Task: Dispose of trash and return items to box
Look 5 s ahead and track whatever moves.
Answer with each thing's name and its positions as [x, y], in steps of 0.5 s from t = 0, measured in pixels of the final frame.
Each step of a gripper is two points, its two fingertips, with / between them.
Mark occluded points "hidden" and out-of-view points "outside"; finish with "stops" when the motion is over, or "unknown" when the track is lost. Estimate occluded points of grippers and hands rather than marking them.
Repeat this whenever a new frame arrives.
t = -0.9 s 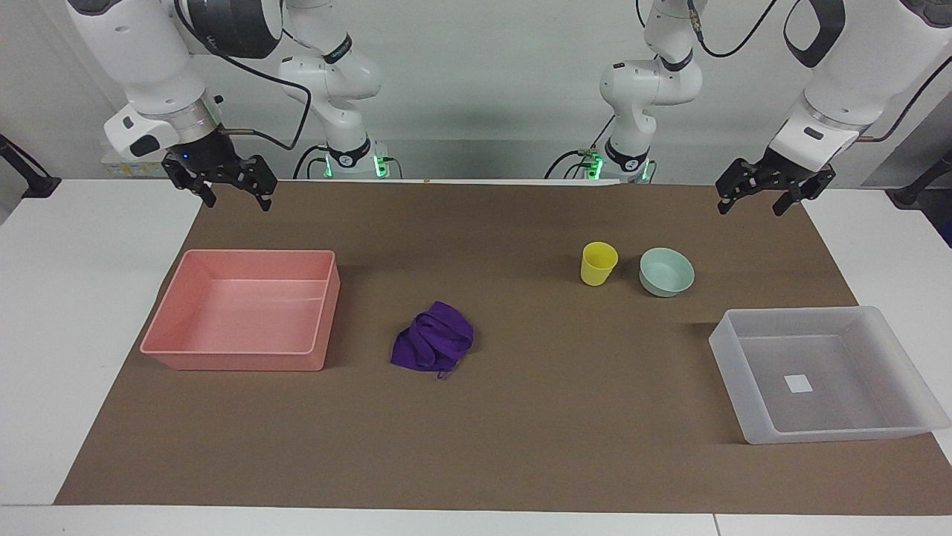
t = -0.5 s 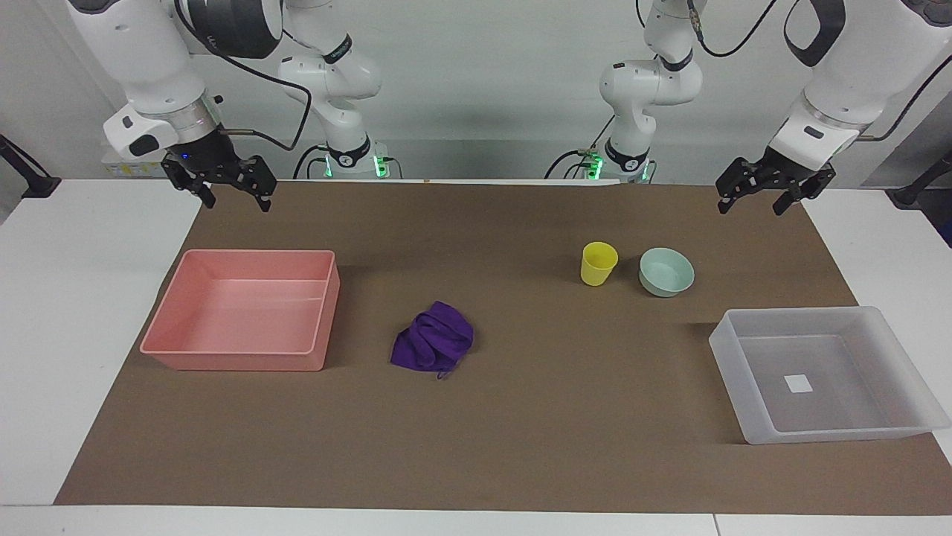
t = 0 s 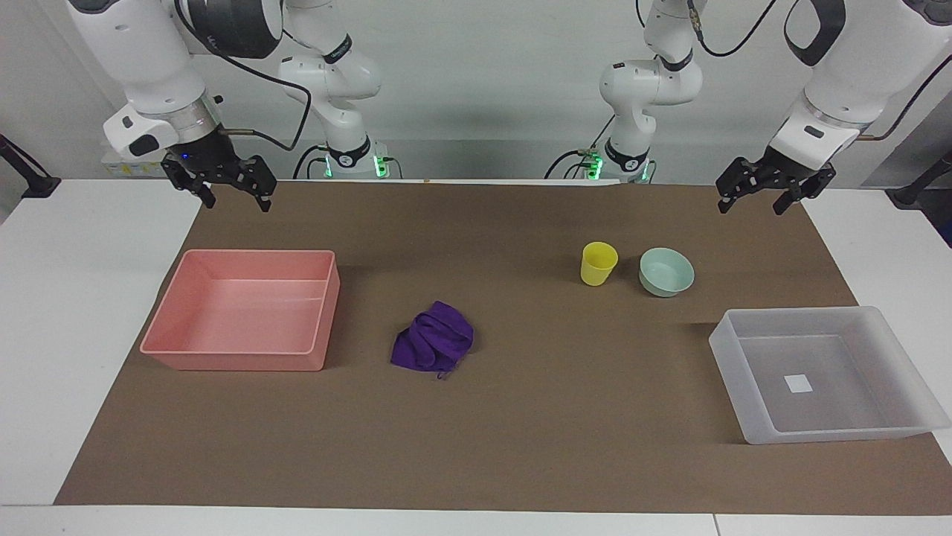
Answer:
purple cloth: [433, 338] [433, 338] [433, 338] [433, 338] [433, 339] [432, 342] [430, 344] [427, 342] [405, 328] [285, 256] [215, 252]
pale green bowl: [666, 271] [666, 271] [666, 271] [666, 271] [666, 271] [664, 271] [663, 269] [691, 259] [728, 271] [806, 361] [800, 368]
robot's left gripper: [725, 209]/[776, 209] [725, 209]/[776, 209] [728, 217]/[774, 215] [691, 261]/[730, 258] [670, 270]/[707, 268] [664, 274]/[688, 273] [682, 270]/[683, 270] [748, 258]/[749, 258] [835, 301]/[836, 301] [822, 355]/[823, 355] [809, 364]/[816, 361]
robot's right gripper: [213, 204]/[265, 208] [218, 218]/[270, 219] [259, 248]/[309, 246] [353, 300]/[400, 296] [404, 334]/[447, 327] [414, 344]/[441, 338] [427, 339]/[429, 339] [421, 319]/[423, 318] [359, 275]/[362, 275] [261, 220]/[263, 221] [192, 226]/[194, 226]

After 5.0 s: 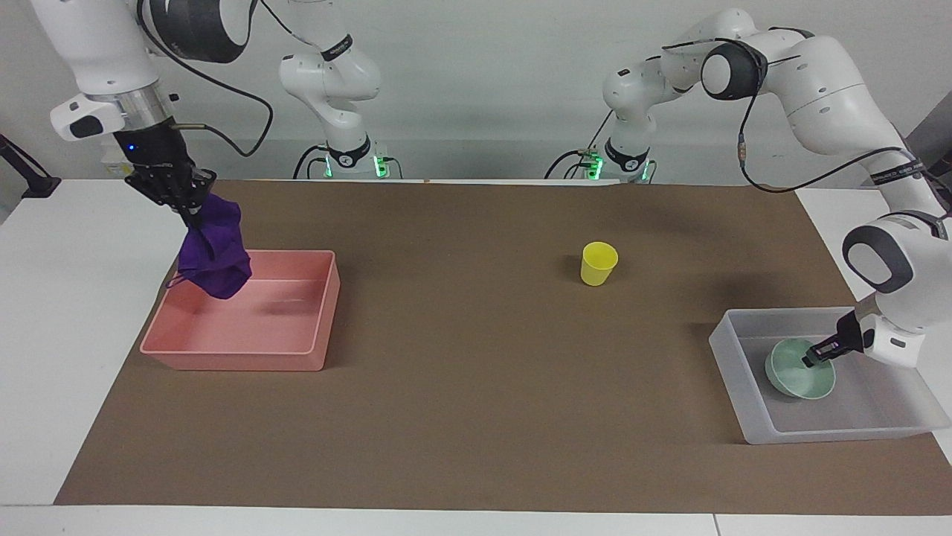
purple cloth: [214, 250] [229, 273] [256, 297] stops
yellow cup: [598, 264] [598, 264] [598, 264] [598, 264] [598, 264] [598, 264] [601, 264] [620, 263] [741, 270] [807, 314] [806, 341]
robot's left gripper: [810, 362]/[815, 360] [823, 361]/[857, 348] [833, 301]/[871, 289] [751, 242]/[793, 238] [642, 248]/[681, 250] [603, 255]/[638, 257] [612, 263]/[623, 264] [639, 261]/[641, 261] [779, 254]/[780, 254] [827, 316]/[829, 316] [816, 337]/[818, 336]
robot's right gripper: [193, 223]/[195, 223] [217, 267]/[219, 267] [242, 303]/[244, 303] [240, 305]/[273, 307] [237, 270]/[283, 277] [200, 199]/[252, 205] [188, 187]/[241, 190] stops

